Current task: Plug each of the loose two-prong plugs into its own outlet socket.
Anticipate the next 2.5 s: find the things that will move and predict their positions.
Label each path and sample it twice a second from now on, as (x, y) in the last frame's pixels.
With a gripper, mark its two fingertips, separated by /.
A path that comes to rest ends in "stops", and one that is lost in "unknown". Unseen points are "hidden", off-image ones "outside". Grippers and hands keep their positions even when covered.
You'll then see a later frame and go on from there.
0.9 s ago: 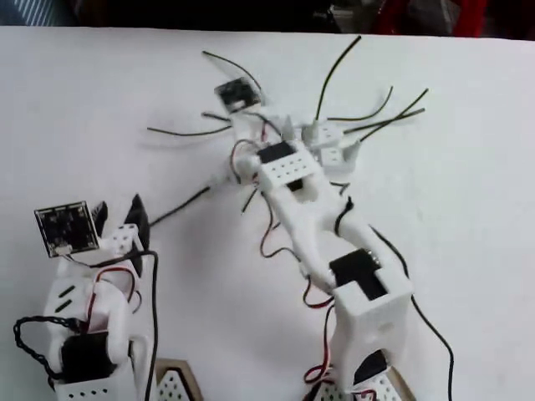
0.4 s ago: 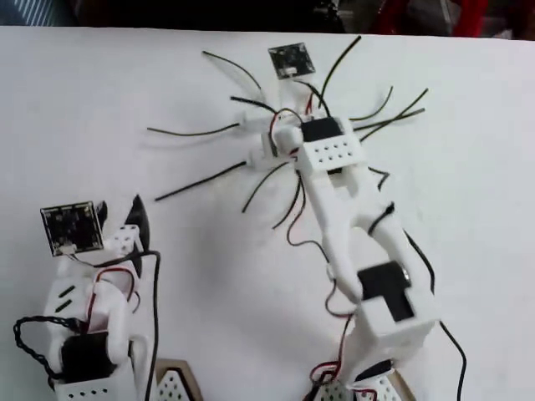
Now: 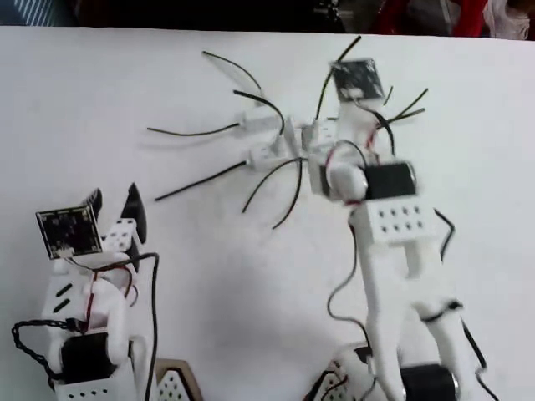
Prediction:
left gripper: (99, 188)/(134, 182) (105, 198)/(139, 194) (120, 221)/(151, 216) (136, 238)/(161, 234) (152, 255)/(171, 251) (168, 272)/(181, 268)
right gripper: (325, 164)/(344, 162) (342, 215)/(356, 216) (339, 234)/(349, 235) (338, 248)/(348, 249) (338, 262)/(348, 263) (338, 276)/(348, 277)

